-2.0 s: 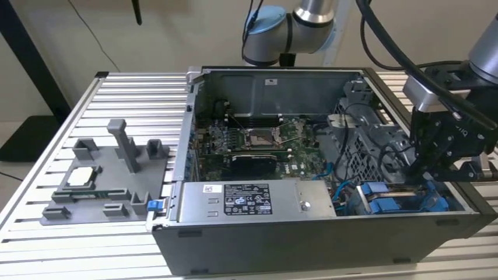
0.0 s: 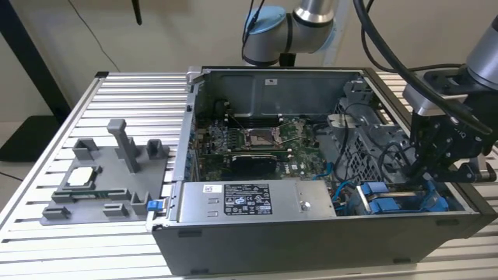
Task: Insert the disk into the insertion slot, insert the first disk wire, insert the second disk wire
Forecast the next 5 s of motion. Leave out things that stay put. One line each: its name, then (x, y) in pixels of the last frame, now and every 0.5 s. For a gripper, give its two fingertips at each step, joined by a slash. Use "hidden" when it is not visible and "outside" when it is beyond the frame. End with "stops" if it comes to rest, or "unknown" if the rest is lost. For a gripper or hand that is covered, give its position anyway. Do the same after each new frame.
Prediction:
gripper: (414, 179)/(414, 179) (414, 179)/(414, 179) (414, 180)/(414, 180) (413, 180)/(413, 180) (413, 179)/(413, 179) (413, 179)/(413, 179) (411, 181)/(411, 181) (401, 156)/(430, 202) (405, 150)/(435, 196) (409, 144)/(441, 190) (412, 140)/(444, 186)

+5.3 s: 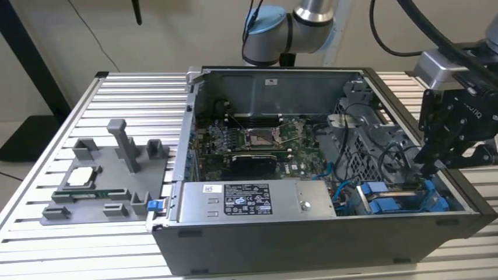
gripper: (413, 139)/(446, 185) (419, 139)/(453, 184) (426, 138)/(461, 184) (431, 138)/(467, 183) (431, 137)/(465, 182) (431, 136)/(463, 181) (430, 133)/(458, 178) (428, 131)/(453, 176) (426, 129)/(449, 175) (431, 155)/(431, 155) (431, 155)/(431, 155)

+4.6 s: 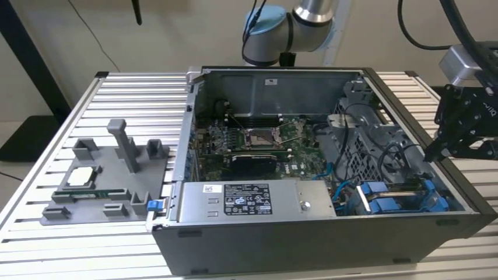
thin black disk cable: (396, 151) (395, 150) (393, 149) (390, 145) (384, 143) (380, 142) (377, 142) (378, 144) stops
gripper: (431, 155)/(431, 155) (430, 155)/(430, 155) (428, 154)/(428, 154) (427, 149)/(427, 149) (419, 146)/(419, 146) (405, 146)/(405, 146) (402, 152)/(402, 152) (401, 155)/(401, 155) (400, 158)/(400, 158) stops

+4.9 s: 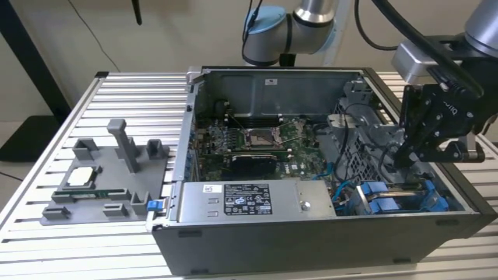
gripper: (401, 161)/(401, 161) (402, 164)/(402, 164) (403, 167)/(403, 167) (404, 170)/(404, 170) (405, 173)/(405, 173) (406, 175)/(406, 175) stops

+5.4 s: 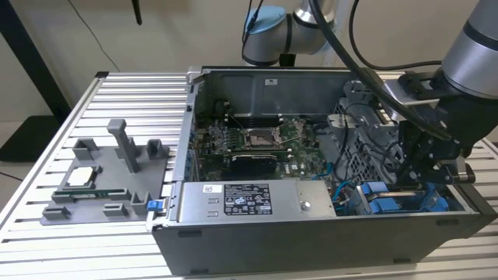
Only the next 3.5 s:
gripper: (404, 177)/(404, 177) (403, 178)/(403, 178) (402, 181)/(402, 181) (393, 154)/(420, 201) (398, 147)/(426, 194) (402, 140)/(432, 188) (406, 134)/(437, 182) (407, 132)/(439, 180)

